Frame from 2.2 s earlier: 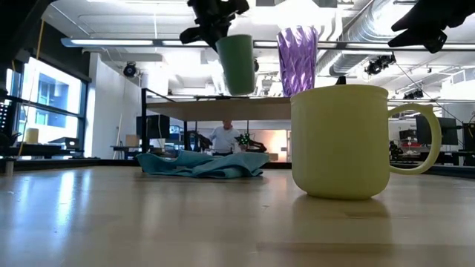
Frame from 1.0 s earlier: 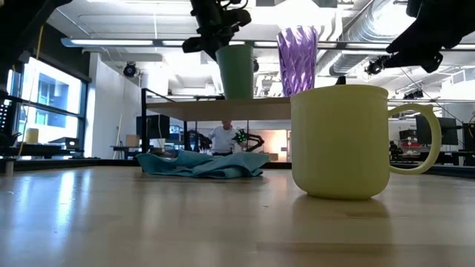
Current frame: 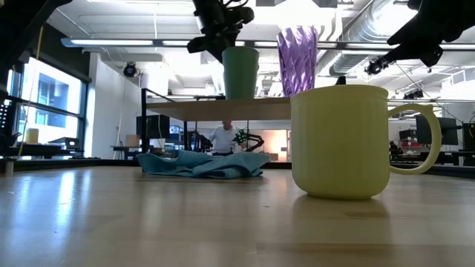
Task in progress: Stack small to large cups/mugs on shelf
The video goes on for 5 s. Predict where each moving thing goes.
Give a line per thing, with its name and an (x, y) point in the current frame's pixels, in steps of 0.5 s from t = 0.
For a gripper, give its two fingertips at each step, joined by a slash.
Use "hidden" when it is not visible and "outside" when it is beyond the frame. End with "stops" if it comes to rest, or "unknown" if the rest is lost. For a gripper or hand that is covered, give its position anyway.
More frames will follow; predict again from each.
yellow mug: (353, 142) (353, 142) (353, 142) (353, 142) (353, 142) (353, 142) (353, 142) (352, 141) (342, 141) (289, 139) (257, 138)
robot's left gripper: (227, 68)/(231, 66) (231, 54)/(235, 52) (208, 46)/(212, 45) (201, 5)/outside outside outside (219, 8)/outside (220, 37)/(228, 27) (210, 63)/(219, 55) (198, 69)/(207, 61) (154, 51)/(163, 37)
robot's right gripper: (380, 67)/(377, 79) (380, 67)/(377, 79) (390, 65)/(385, 80) (401, 64)/(393, 81) (417, 63)/(407, 85) (418, 81)/(407, 102) (415, 114)/(402, 131) (401, 144)/(387, 158) (364, 136)/(352, 156) (328, 129)/(313, 153) (349, 156)/(332, 175)

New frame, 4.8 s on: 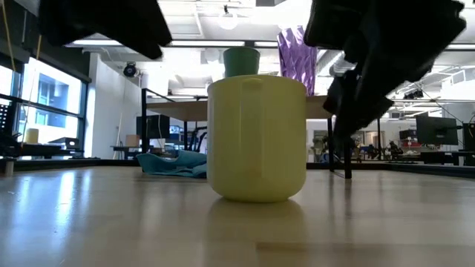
yellow mug: (257, 138) (257, 138) (257, 138) (257, 144) (258, 145) (258, 145) (258, 145) (259, 145) (245, 138) (208, 95) (163, 31)
robot's left gripper: (169, 68)/(177, 59) (164, 49)/(176, 26) (199, 81)/(215, 57) (296, 128)/(320, 103) (238, 145)/(292, 110) (247, 148)/(292, 123) (250, 144)/(278, 130) (258, 138)/(270, 132) (251, 137)/(257, 134) (185, 67)/(189, 65) (150, 22)/(153, 21)
robot's right gripper: (348, 156)/(330, 174) (333, 136)/(318, 157) (335, 29)/(323, 56) (365, 18)/(347, 42) (376, 27)/(356, 49) (375, 29)/(355, 50) (376, 29)/(356, 50) (376, 29)/(356, 50) (377, 30)/(357, 51) (377, 27)/(356, 49) outside/(326, 15)

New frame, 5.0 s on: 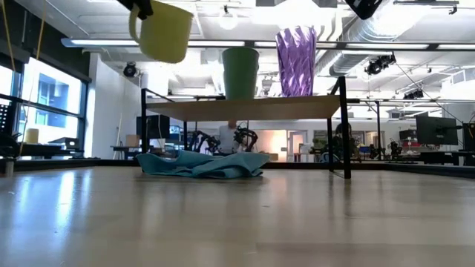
yellow mug: (163, 31) (183, 41) (188, 56) (193, 72) (196, 85) stops
robot's left gripper: (150, 22)/(153, 21) (174, 32)/(176, 31) (180, 45)/(183, 44) (186, 60)/(188, 58) (187, 76)/(190, 75) (185, 78)/(187, 76) (181, 80)/(185, 78) (181, 81)/(186, 78) (179, 82)/(187, 77) (175, 75)/(181, 72) (178, 62)/(184, 57)
robot's right gripper: outside/(326, 15) outside outside outside outside outside outside stops

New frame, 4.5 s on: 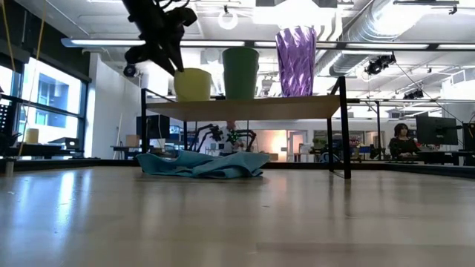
robot's left gripper: (175, 75)/(181, 72) (178, 62)/(184, 57) (154, 27)/(159, 19) outside outside outside outside (143, 22)/(142, 10) outside outside (144, 5)/outside
robot's right gripper: outside outside outside outside outside outside outside outside/(377, 11) outside outside/(380, 1) (397, 23)/(378, 41)

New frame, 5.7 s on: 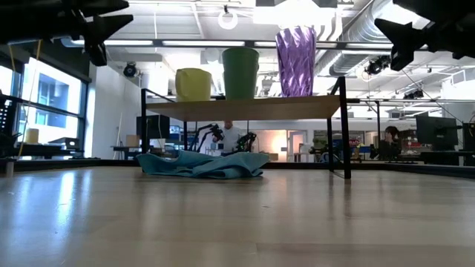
robot's left gripper: (134, 17)/(131, 7) (132, 24)/(129, 14) (124, 5)/outside (114, 1)/outside (120, 16)/(116, 7) (123, 26)/(119, 17) (124, 27)/(120, 18) (125, 31)/(121, 22) (127, 55)/(124, 46) (124, 66)/(121, 57) (124, 66)/(121, 56)
robot's right gripper: (384, 28)/(368, 44) (376, 34)/(363, 49) (374, 38)/(362, 53) (378, 32)/(365, 47) (378, 36)/(365, 51) (382, 36)/(367, 52) (372, 45)/(362, 59) (368, 63)/(360, 76) (367, 74)/(359, 85) (367, 78)/(359, 90) (367, 79)/(359, 90)

